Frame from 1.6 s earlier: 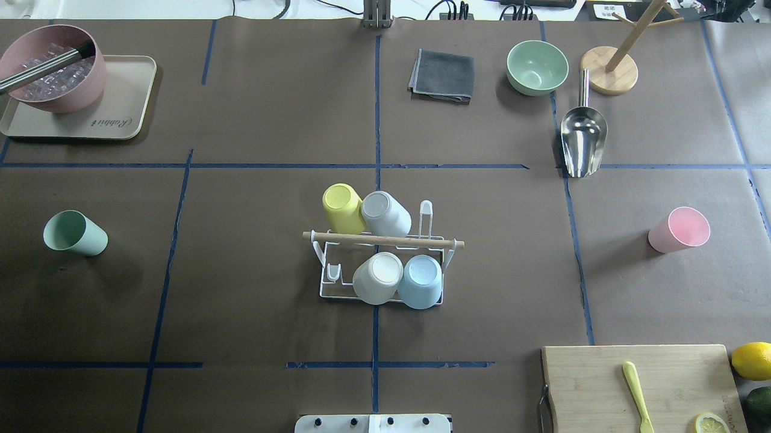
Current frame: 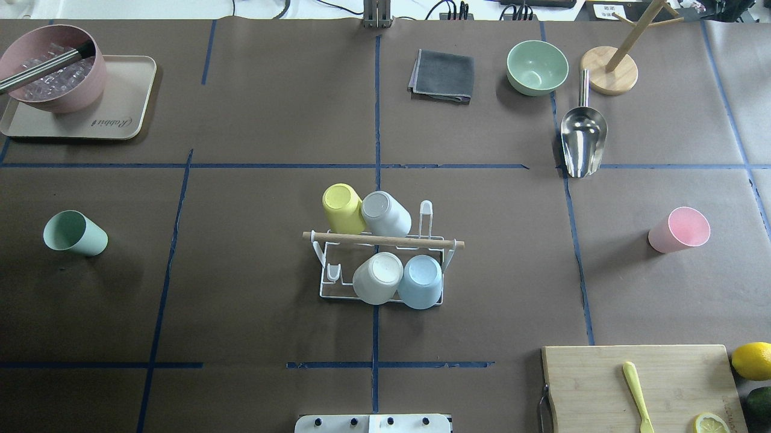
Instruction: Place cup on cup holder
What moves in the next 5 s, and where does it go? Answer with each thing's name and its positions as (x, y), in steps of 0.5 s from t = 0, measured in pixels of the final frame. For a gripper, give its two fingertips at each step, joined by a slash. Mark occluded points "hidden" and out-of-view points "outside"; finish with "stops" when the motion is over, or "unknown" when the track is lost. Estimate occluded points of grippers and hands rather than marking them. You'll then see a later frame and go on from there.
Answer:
robot's left gripper: outside outside outside/(31, 161) (45, 184)/(89, 198) (60, 201)/(102, 217) (62, 185)/(103, 203) (59, 178)/(98, 197) (62, 185)/(100, 204) (66, 198)/(103, 215) (68, 208)/(107, 222) (63, 217)/(104, 229)
robot's right gripper: outside outside (712, 175)/(763, 179) (684, 185)/(731, 189) (665, 182)/(710, 188) (655, 197)/(698, 201) (657, 209)/(697, 210) (647, 221)/(686, 223) (639, 240)/(678, 242) (641, 249)/(680, 249) (652, 249)/(682, 249)

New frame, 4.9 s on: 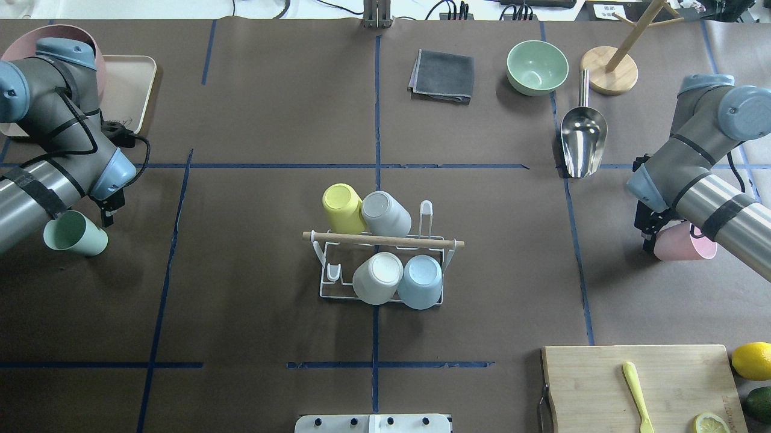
green cup: (75, 233) (75, 235) (75, 237) (76, 239) (79, 222) (112, 193) (166, 154) (221, 116) (271, 100) (307, 149) (320, 219)
pink cup: (685, 242) (697, 214) (708, 186) (719, 158) (711, 133) (690, 112) (671, 89) (662, 74) (654, 68) (628, 59) (589, 53)
robot's left gripper: (64, 216)/(105, 228) (58, 225)/(101, 235) (56, 236)/(100, 246) (65, 247)/(98, 254) (66, 229)/(99, 236) (103, 194)/(131, 208) (165, 149)/(183, 169) (220, 103)/(234, 128) (269, 83)/(282, 115) (334, 131)/(348, 170) (336, 202)/(349, 245)
robot's right gripper: (650, 250)/(681, 250) (660, 238)/(691, 238) (665, 206)/(696, 205) (677, 167)/(707, 164) (667, 140)/(694, 135) (646, 116)/(668, 106) (629, 96)/(648, 80) (618, 82)/(633, 61) (612, 76)/(625, 53) (599, 59)/(611, 33) (555, 52)/(569, 25)

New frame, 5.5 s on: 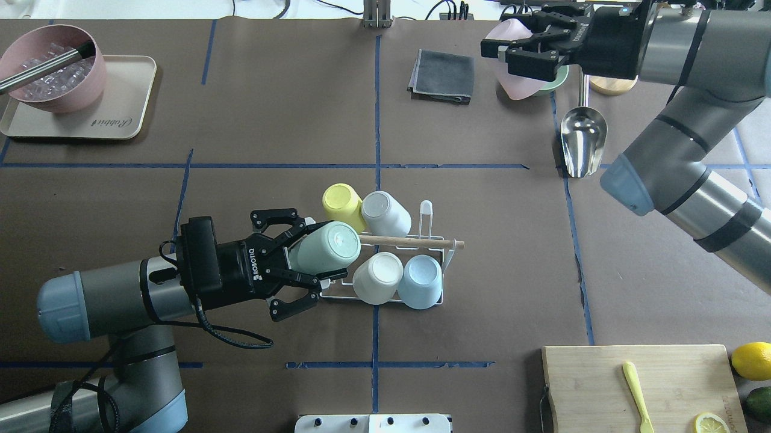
green cup: (325, 249) (336, 257) (338, 252) (336, 257) (332, 266) (329, 276) stops
pink cup: (518, 59) (469, 64) (433, 97) (419, 125) (413, 151) (407, 177) (409, 193) (415, 202) (421, 212) stops
robot's left gripper: (338, 226)/(349, 268) (349, 237)/(360, 279) (351, 229)/(363, 269) (346, 233)/(357, 271) (332, 229)/(347, 281) (327, 224)/(343, 280) (304, 167)/(326, 223) (286, 100)/(315, 149) (249, 44)/(282, 82) (197, 39)/(237, 65) (127, 79)/(176, 99)
robot's right gripper: (483, 45)/(501, 22) (433, 47)/(456, 24) (398, 92)/(422, 65) (377, 141)/(399, 113) (371, 167)/(393, 139) (376, 176)/(397, 148) (378, 196)/(398, 167) (384, 200)/(404, 171) (390, 222)/(416, 180) (403, 192)/(430, 151) (430, 141)/(459, 104)

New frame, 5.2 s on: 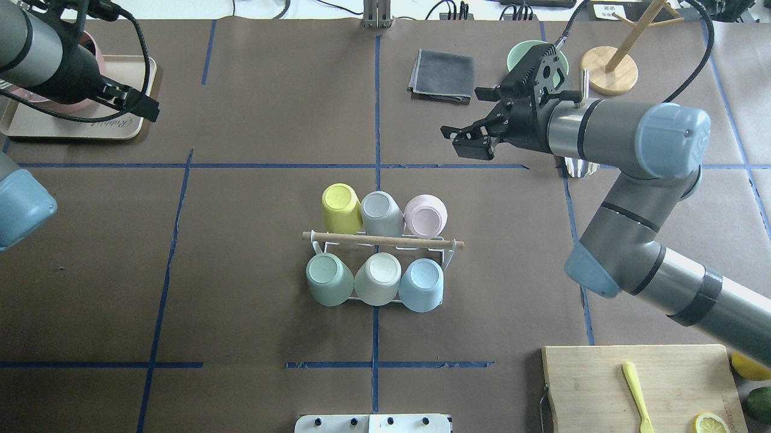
robot's left gripper: (101, 98)/(153, 117) (27, 131)/(74, 155) outside/(17, 153) outside outside outside outside outside outside stops
robot's right gripper: (444, 130)/(475, 94) (487, 120)/(522, 90) (517, 140)/(555, 116) (535, 161)/(573, 140) (610, 155)/(651, 142) (713, 162)/(760, 162) outside outside outside outside outside

